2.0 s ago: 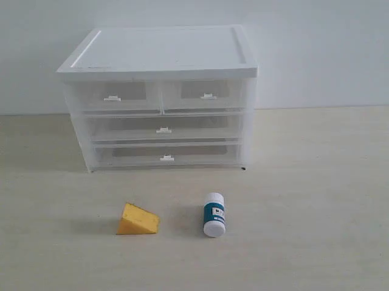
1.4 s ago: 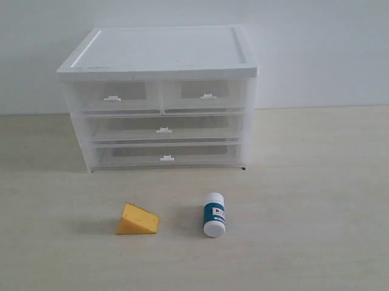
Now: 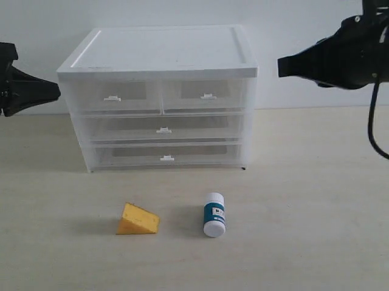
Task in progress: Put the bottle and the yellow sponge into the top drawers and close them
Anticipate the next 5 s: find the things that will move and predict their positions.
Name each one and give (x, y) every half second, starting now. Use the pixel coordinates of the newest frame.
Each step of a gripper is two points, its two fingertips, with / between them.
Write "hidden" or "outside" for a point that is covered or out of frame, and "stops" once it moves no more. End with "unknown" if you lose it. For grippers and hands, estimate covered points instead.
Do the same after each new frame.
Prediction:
robot's left gripper: (61, 93)/(62, 91) (77, 108)/(81, 97) (80, 107)/(84, 95) (94, 116)/(98, 104) (91, 115)/(96, 103) (96, 125)/(100, 113) (99, 116)/(103, 96) (114, 115)/(118, 97) (117, 105)/(117, 102) stops
robot's right gripper: (301, 70)/(301, 70) (268, 107)/(284, 106) (224, 97)/(241, 105) (210, 99)/(216, 106) (202, 88)/(213, 102) (202, 95)/(213, 109) (201, 93)/(212, 106) (201, 93)/(211, 105) (204, 99)/(206, 102) (198, 116)/(199, 116) (202, 104)/(209, 110)

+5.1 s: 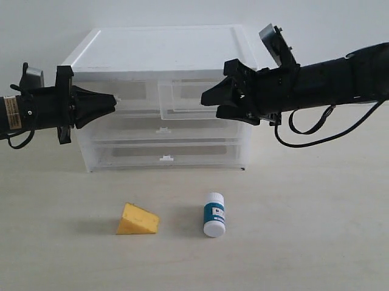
small clear plastic drawer: (204, 96) (204, 96) (204, 95) (204, 94) (204, 93) (204, 93) (204, 93) (205, 97) (206, 105) (208, 116) (208, 116)
robot's right gripper: (202, 99)/(216, 111) (204, 95)/(217, 110) (198, 96)/(209, 110) (202, 109)/(203, 110) (198, 125)/(198, 125) (209, 105)/(221, 117) (204, 92)/(213, 102) (204, 102)/(205, 104) (208, 123)/(209, 123) (209, 135)/(210, 136) (205, 132)/(214, 143)

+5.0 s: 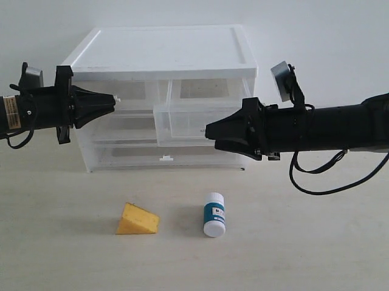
white bottle with teal label: (214, 215) (214, 215) (214, 215) (214, 215) (197, 235) (196, 193) (207, 122) (203, 96) (200, 95) (199, 115) (199, 119)
robot's right gripper: (205, 132)/(214, 143) (207, 153)/(223, 162) (219, 216)/(249, 208) (201, 213)/(236, 207) (187, 226)/(205, 221) (183, 224)/(194, 204) (189, 107)/(193, 79) (197, 104)/(196, 81) (189, 97)/(193, 68) (200, 71)/(218, 54) (204, 141)/(204, 141)

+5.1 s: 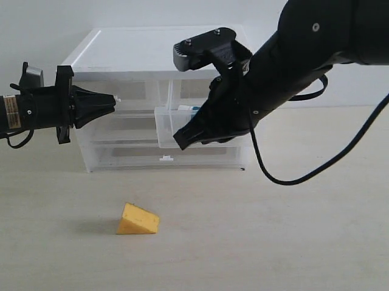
white bottle with teal label: (199, 119) (197, 113) (196, 106) (196, 104) (196, 104) (196, 100) (197, 94) (198, 90) stops
small clear plastic drawer: (209, 117) (208, 111) (207, 105) (207, 103) (207, 103) (206, 100) (205, 96) (204, 92) stops
small clear plastic drawer: (117, 94) (117, 94) (117, 94) (117, 94) (117, 94) (117, 94) (117, 94) (117, 94) (114, 103) (110, 117) (109, 124)
robot's left gripper: (116, 106)/(116, 103) (116, 106)/(116, 103) (116, 106)/(117, 103) (116, 106)/(117, 103) (116, 106)/(117, 103) (116, 106)/(117, 103) (115, 112)/(118, 96) (117, 103)/(118, 97) (117, 117)/(117, 114) (112, 145)/(112, 142) (110, 162)/(117, 137)
robot's right gripper: (201, 136)/(201, 136) (203, 112)/(203, 112) (218, 86)/(218, 85) (239, 54)/(240, 54) (226, 118)/(226, 118) (225, 89)/(225, 89) (230, 95)/(230, 95) (228, 99)/(228, 99) stops

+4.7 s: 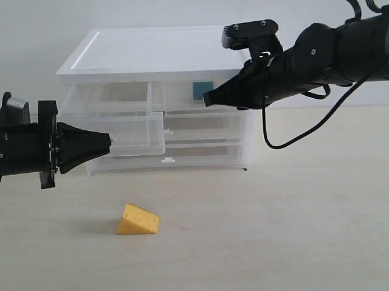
white bottle with teal label: (200, 90) (200, 90) (207, 90) (211, 90) (210, 90) stops
yellow sponge wedge: (137, 221) (137, 221) (137, 221) (137, 221) (137, 221) (137, 221) (137, 221) (137, 221) (137, 219) (144, 240) (129, 149)
small clear plastic drawer: (206, 93) (206, 93) (212, 93) (215, 93) (215, 93) stops
small clear plastic drawer: (109, 122) (109, 126) (117, 129) (115, 129) (110, 128) (110, 128) (109, 127) stops
robot's left gripper: (111, 145)/(112, 142) (110, 181)/(120, 152) (134, 200)/(143, 202) (70, 164)/(80, 164) (75, 179)/(83, 178) (93, 216)/(102, 253) (104, 208)/(102, 258) (123, 200)/(129, 238) (138, 205)/(141, 226) (139, 229)/(136, 254) (137, 142)/(138, 172)
robot's right gripper: (228, 99)/(228, 99) (228, 99)/(228, 99) (232, 101)/(232, 101) (231, 101)/(231, 101) (230, 101)/(230, 101) (230, 103)/(230, 103) (230, 104)/(230, 104) (229, 105)/(229, 105) stops

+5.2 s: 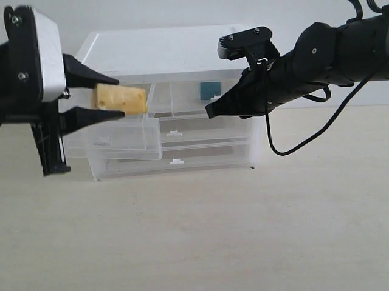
white bottle with teal label: (207, 91) (207, 91) (207, 91) (207, 91) (207, 91) (207, 91) (207, 91) (206, 90) (198, 89) stops
yellow sponge wedge: (120, 99) (114, 97) (123, 132) (123, 132) (123, 132) (132, 134) (136, 134) (135, 130) (125, 115) (118, 102) (120, 99)
small clear plastic drawer: (212, 93) (212, 93) (212, 93) (212, 93) (212, 93) (212, 93) (212, 93) (211, 93) (204, 91) stops
small clear plastic drawer: (106, 125) (106, 125) (107, 126) (107, 126) (107, 126) (115, 128) (119, 128) (118, 125) (111, 115) (109, 108) (111, 104)
robot's left gripper: (118, 87)/(123, 116) (112, 85)/(117, 108) (106, 71)/(117, 107) (8, 26)/(11, 27) (17, 127)/(20, 127) (67, 140)/(69, 140) (50, 158)/(52, 158) (124, 163)/(126, 163) (120, 134)/(122, 134) (100, 124)/(101, 125) (110, 98)/(111, 98)

